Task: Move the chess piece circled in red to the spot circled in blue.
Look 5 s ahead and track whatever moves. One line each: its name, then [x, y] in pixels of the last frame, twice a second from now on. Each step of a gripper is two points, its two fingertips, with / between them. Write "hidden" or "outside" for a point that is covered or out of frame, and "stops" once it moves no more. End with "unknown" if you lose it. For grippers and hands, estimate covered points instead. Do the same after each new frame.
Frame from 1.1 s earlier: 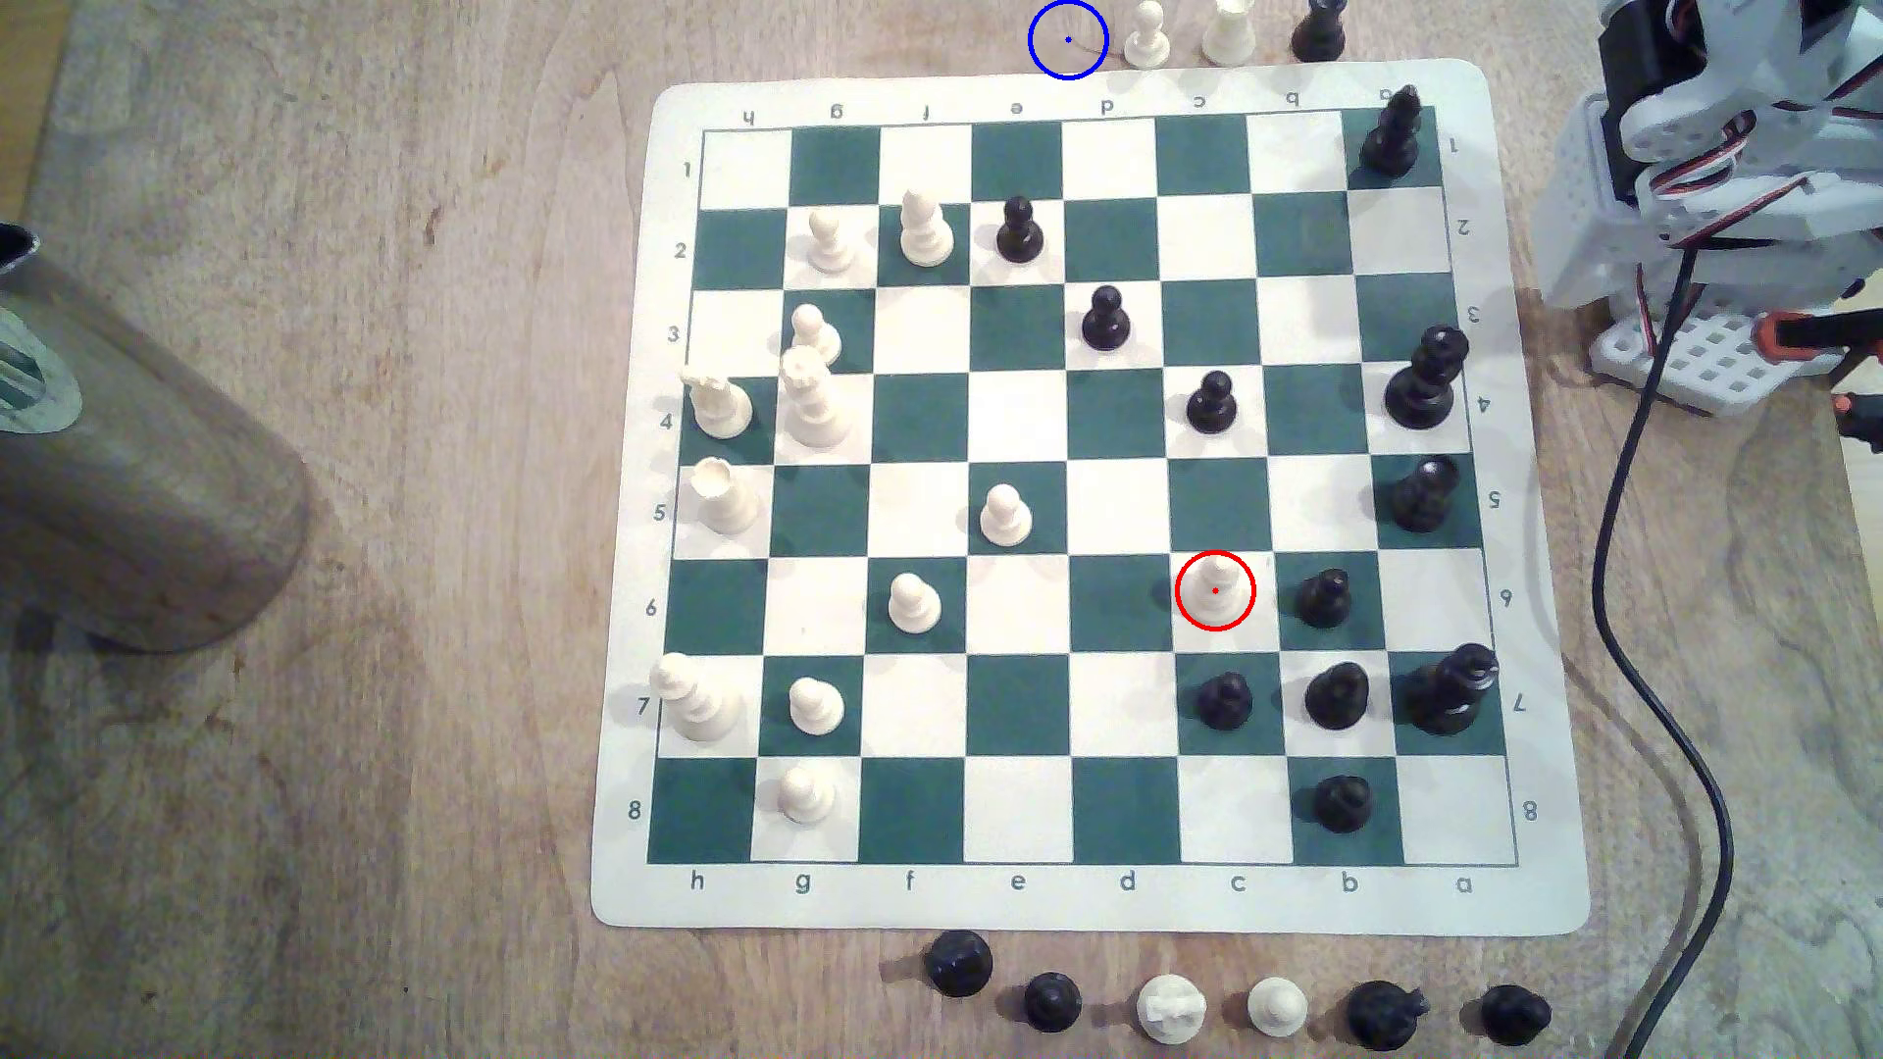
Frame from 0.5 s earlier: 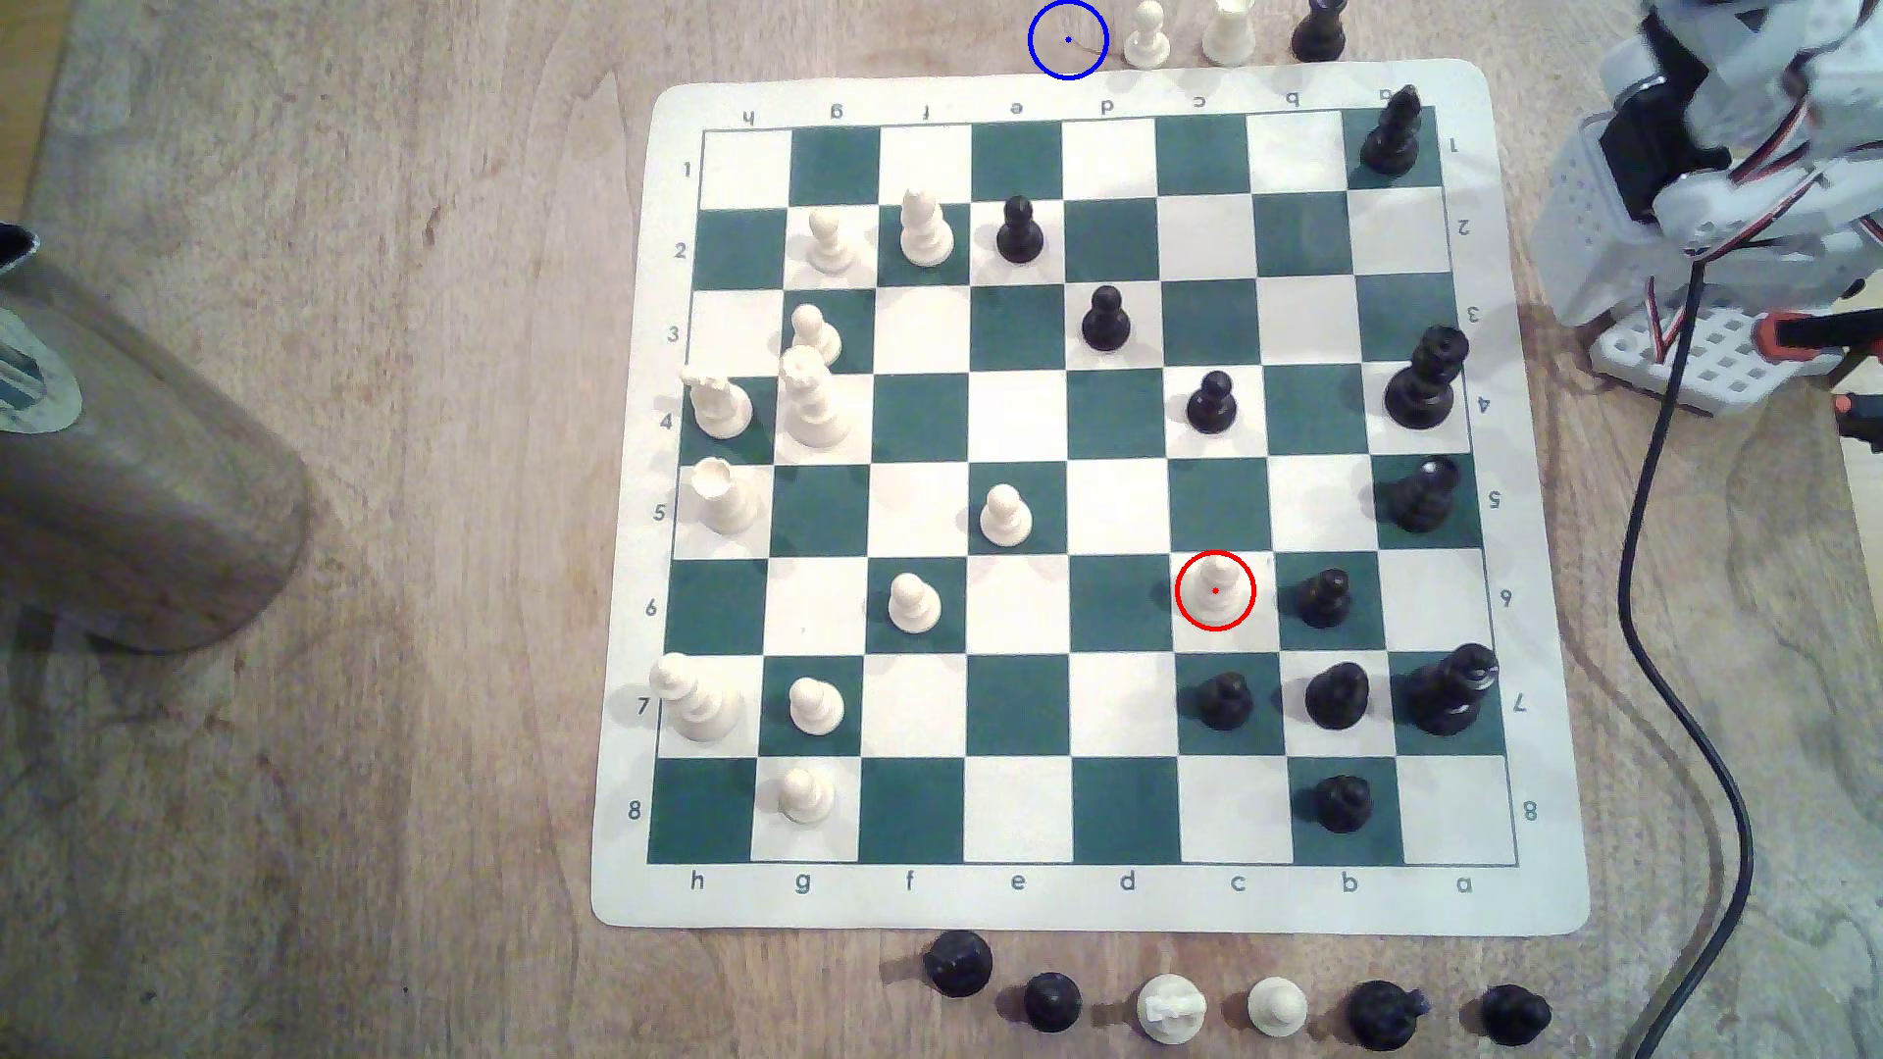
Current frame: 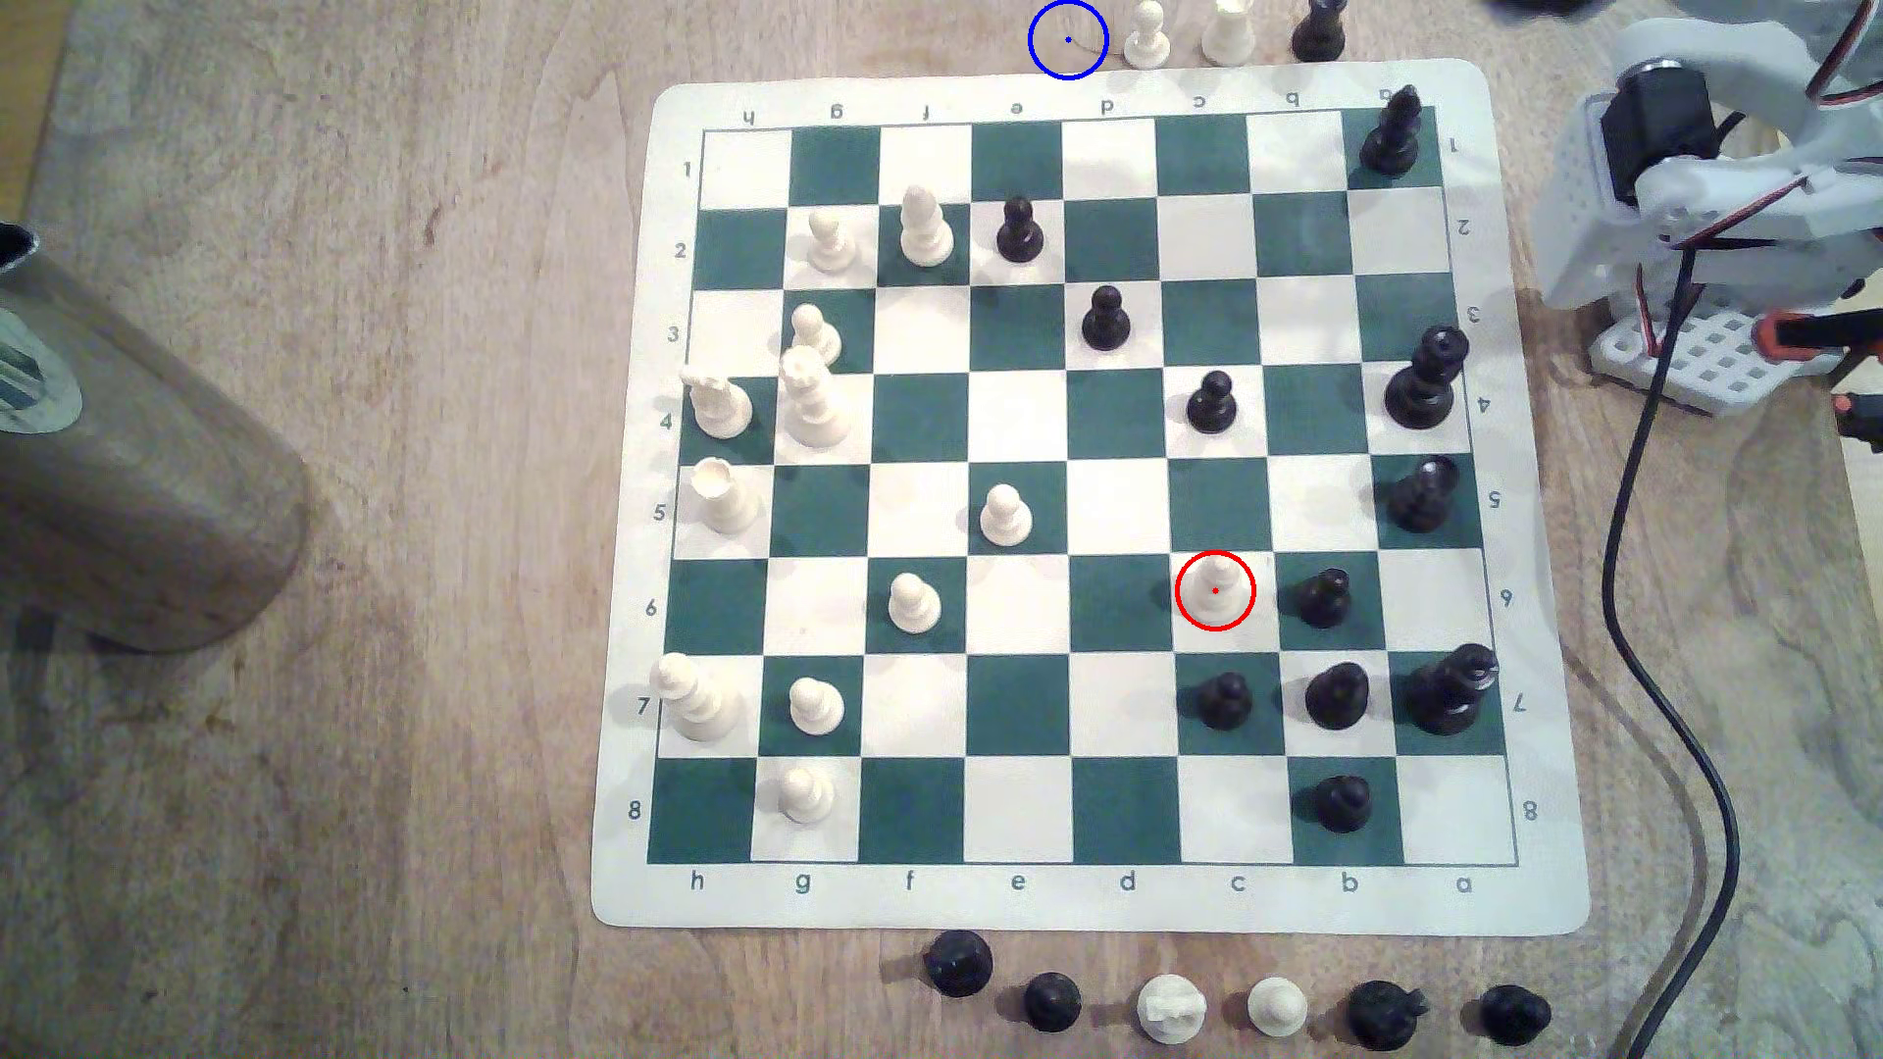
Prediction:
white chess pawn: [1215, 591] [1215, 591] [1215, 591] [1215, 591] [1215, 591] [1213, 591] [1209, 591] [1177, 494] [1109, 253] hidden hidden
gripper: outside [1281, 118]/[1284, 125] [1234, 432]/[1270, 474] [1219, 528]/[1262, 577] [1192, 574]/[1229, 617] [1181, 592]/[1210, 625] [1180, 596]/[1199, 618] [1147, 487]/[1162, 509] [1072, 76]/[1073, 101] outside outside

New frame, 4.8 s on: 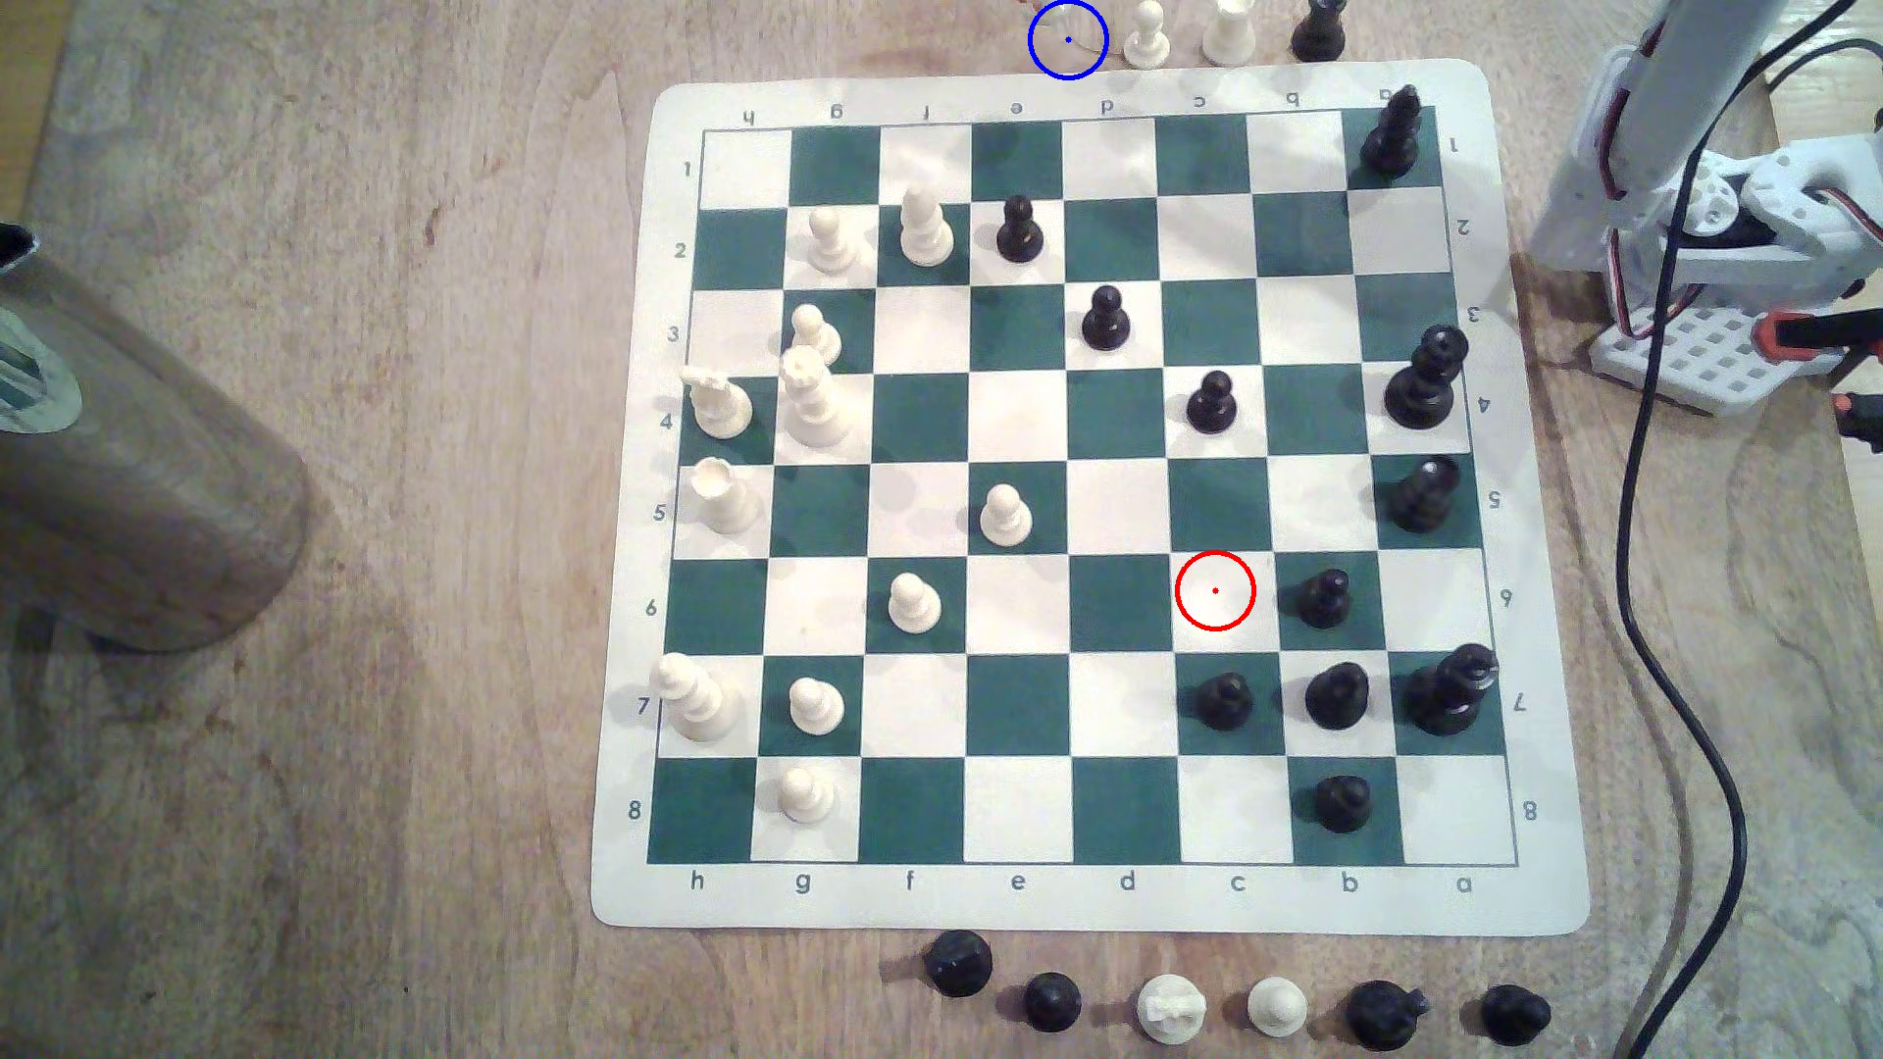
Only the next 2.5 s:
gripper: outside outside outside outside/[1032, 2] outside/[1024, 38] outside/[1045, 19]

